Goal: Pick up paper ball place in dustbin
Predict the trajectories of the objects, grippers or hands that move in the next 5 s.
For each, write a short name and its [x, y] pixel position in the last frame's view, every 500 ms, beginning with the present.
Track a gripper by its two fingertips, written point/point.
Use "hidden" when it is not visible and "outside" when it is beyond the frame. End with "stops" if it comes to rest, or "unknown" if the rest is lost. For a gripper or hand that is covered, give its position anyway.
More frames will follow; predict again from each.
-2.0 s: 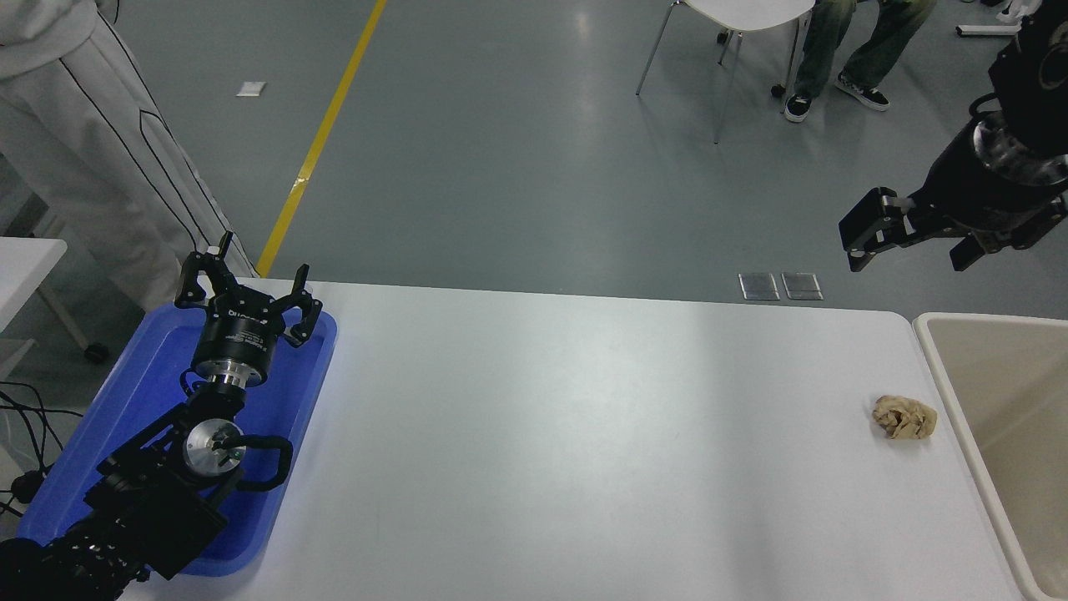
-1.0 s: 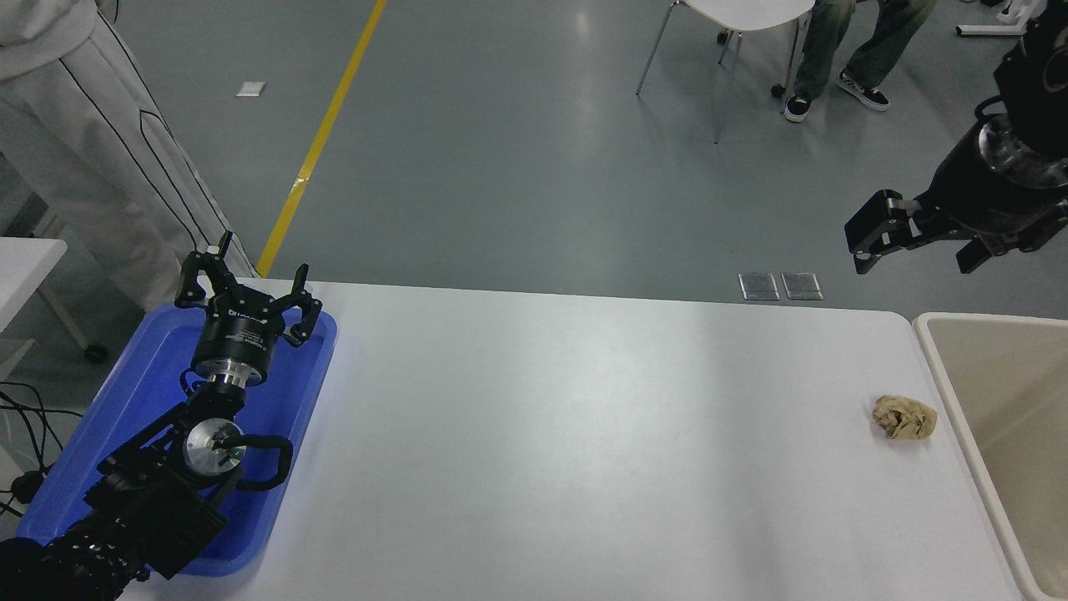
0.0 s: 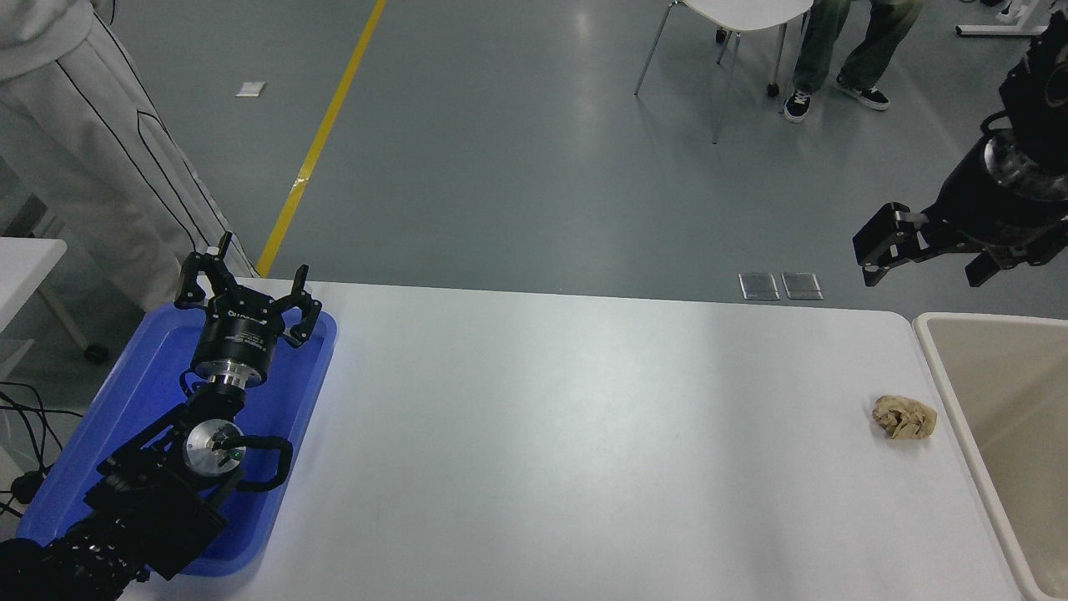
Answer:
robot's right gripper: [875, 277]/[971, 278] [903, 294]/[1001, 300] [927, 338]/[1023, 351] [924, 346]/[1011, 363] [916, 353]/[993, 378] [905, 373]/[977, 398] [889, 385]/[956, 412] [889, 403]/[932, 423] [904, 416]/[904, 416] [902, 420]/[902, 420] [927, 415]/[927, 415]

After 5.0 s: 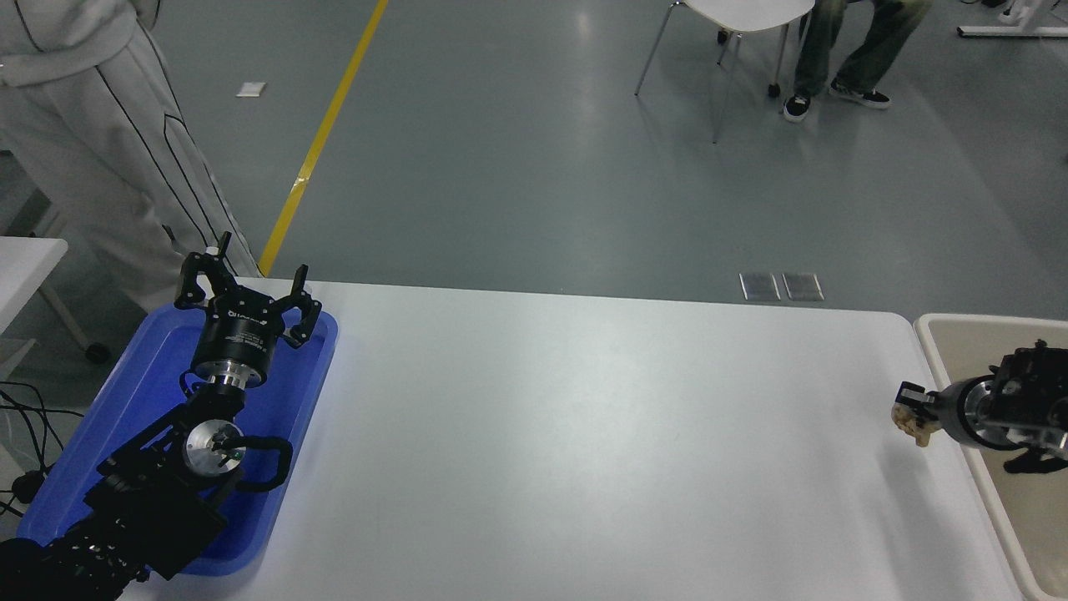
crumpled brown paper ball: [916, 421] [911, 419] [939, 380] [968, 324] [990, 316] [1031, 332] hidden hidden hidden hidden [1066, 454]
robot's right gripper: [927, 414]/[927, 414] [923, 414]/[923, 414] [958, 365]/[958, 365] [987, 307]/[987, 307] [1002, 307]/[1002, 307] outside outside outside outside outside outside

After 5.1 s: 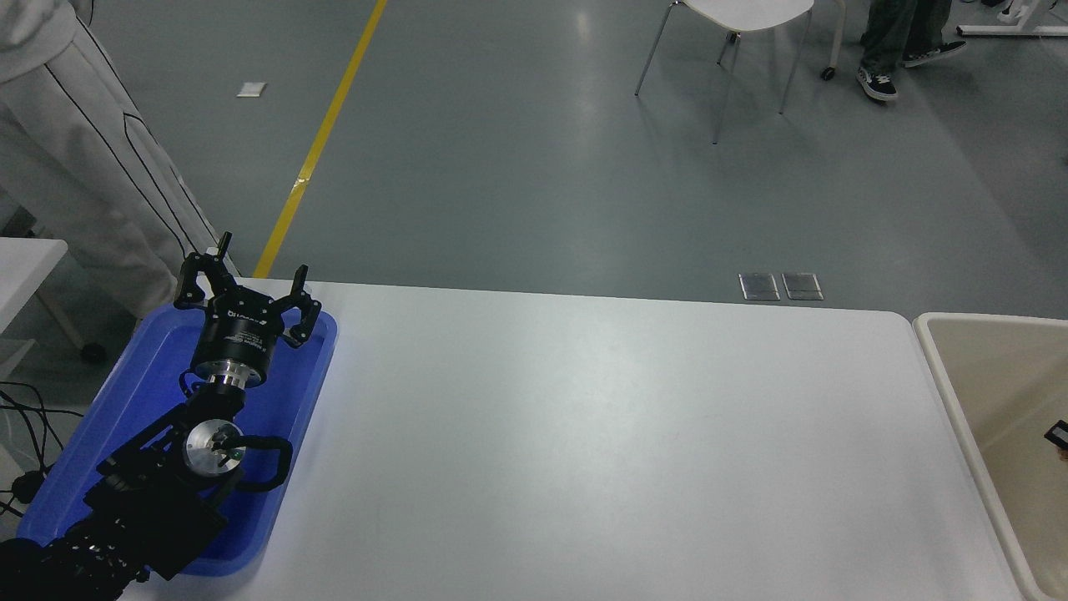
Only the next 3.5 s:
robot's right gripper: outside outside outside [1066, 367]/outside [1004, 314]/[992, 379] [916, 273]/[874, 326] [899, 254]/[842, 298] [897, 261]/[839, 302]

